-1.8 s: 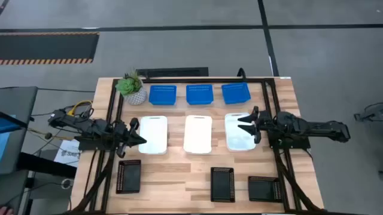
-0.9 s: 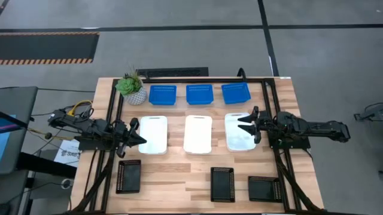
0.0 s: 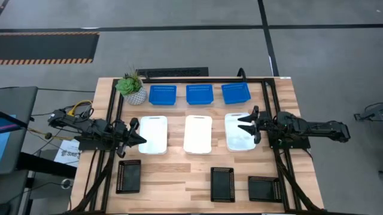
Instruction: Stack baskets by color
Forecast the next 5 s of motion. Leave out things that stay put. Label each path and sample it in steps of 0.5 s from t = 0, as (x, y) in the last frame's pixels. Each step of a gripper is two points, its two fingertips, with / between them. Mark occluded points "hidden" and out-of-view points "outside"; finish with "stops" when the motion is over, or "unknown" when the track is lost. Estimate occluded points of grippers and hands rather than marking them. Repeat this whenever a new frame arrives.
robot's left gripper: (147, 141)/(147, 141) (147, 137)/(147, 137) (148, 127)/(148, 127) (147, 120)/(147, 120) (144, 114)/(144, 114) (138, 106)/(138, 108) (138, 107)/(138, 111) (142, 107)/(145, 112) (148, 106)/(152, 112) (149, 104)/(153, 109) (148, 103)/(152, 109)
robot's right gripper: (237, 126)/(237, 119) (237, 126)/(237, 119) (240, 122)/(239, 116) (241, 119)/(240, 114) (241, 116)/(240, 112) (243, 102)/(245, 98) (230, 97)/(236, 92) (233, 95)/(240, 90) (233, 104)/(238, 96) (232, 104)/(235, 95) (231, 102)/(234, 94)

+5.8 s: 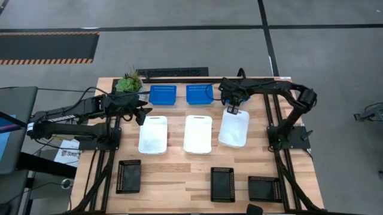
blue plastic basket: (236, 92) (236, 88) (223, 76) (205, 76) (202, 86) (200, 93) stops
robot's left gripper: (148, 103)/(152, 109) (148, 103)/(152, 109) (147, 104)/(151, 110) (147, 104)/(151, 110) (146, 105)/(150, 110) (146, 106)/(150, 111) (146, 106)/(150, 111) (146, 106)/(150, 111) (146, 106)/(150, 111) (145, 107)/(149, 112) (155, 108)/(158, 114)
robot's right gripper: (234, 101)/(235, 99) (235, 98)/(235, 98) (215, 87)/(215, 87) (201, 87)/(201, 87) (199, 90)/(199, 90) (198, 98)/(198, 97) (198, 99)/(198, 98) (199, 100)/(199, 98) (198, 99)/(198, 95) (195, 102)/(195, 97) (195, 102)/(195, 97)

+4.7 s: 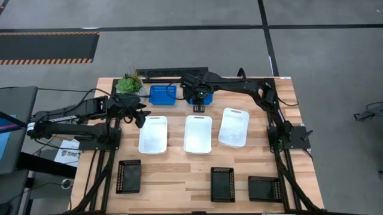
blue plastic basket: (163, 95) (163, 95) (163, 95) (163, 95) (163, 95) (163, 95) (163, 94) (163, 94) (162, 90) (162, 86) (161, 84)
robot's left gripper: (147, 106)/(151, 112) (158, 113)/(160, 119) (146, 108)/(149, 114) (145, 109)/(148, 115) stops
robot's right gripper: (196, 103)/(196, 98) (184, 102)/(184, 97) (170, 104)/(171, 99) (168, 109)/(168, 104) (166, 104)/(167, 98) (167, 103)/(168, 98) (167, 101)/(168, 97) (172, 99)/(173, 94) (171, 101)/(171, 96) (172, 109)/(172, 104) (171, 106)/(171, 99)

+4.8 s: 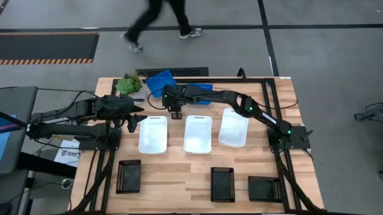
blue plastic basket: (162, 84) (160, 84) (159, 85) (159, 85) (159, 85) (159, 85) (160, 86) (162, 91) (165, 99) (168, 106) (168, 106)
robot's left gripper: (144, 110)/(147, 116) (144, 110)/(147, 116) (145, 110)/(148, 116) (161, 106)/(162, 107) (168, 94)/(168, 94) (174, 102)/(174, 102) (167, 88)/(167, 88) (164, 92)/(164, 92) (172, 110)/(172, 110) (175, 108)/(175, 108) (149, 104)/(151, 109)
robot's right gripper: (171, 107)/(172, 101) (169, 100)/(169, 94) (169, 90)/(170, 84) (182, 84)/(183, 80) (201, 74)/(201, 74) (200, 85)/(200, 84) (198, 88)/(199, 87) (198, 89)/(199, 88) (198, 95)/(198, 94) (194, 103)/(195, 100) (175, 109)/(175, 100)

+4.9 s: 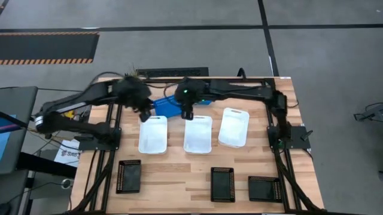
blue plastic basket: (168, 106) (168, 106) (169, 105) (169, 101) (168, 95) (180, 93) (192, 91) (200, 90) stops
robot's left gripper: (153, 104)/(155, 107) (136, 99)/(139, 105) stops
robot's right gripper: (179, 107)/(180, 98) (174, 118)/(173, 109) (175, 116)/(175, 109) (175, 111)/(175, 111) (172, 98)/(172, 98) (200, 91)/(200, 91) (201, 95)/(201, 94) (203, 98)/(204, 97) (205, 100)/(205, 98) (203, 100)/(204, 94) (217, 104)/(219, 97)

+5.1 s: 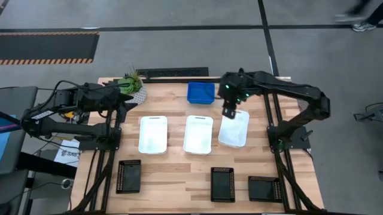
white plastic basket: (234, 127) (234, 127) (234, 127) (234, 127) (234, 127) (234, 128) (234, 126) (233, 115) (232, 105) (228, 98) (218, 101)
robot's left gripper: (134, 98)/(137, 104) (141, 102)/(145, 109) (152, 115)/(155, 122) (163, 126)/(169, 131) (163, 129)/(170, 132) (167, 129)/(173, 134) (167, 128)/(171, 134) (158, 119)/(162, 126) (150, 112)/(154, 119) (150, 110)/(154, 118) (149, 107)/(154, 113)
robot's right gripper: (222, 109)/(224, 102) (233, 133)/(236, 126) (234, 144)/(236, 137) (237, 149)/(238, 142) (229, 133)/(232, 126) (222, 121)/(227, 117) (220, 121)/(225, 118) (217, 125)/(220, 125) (222, 119)/(222, 119) (219, 108)/(219, 108) (217, 118)/(217, 118)

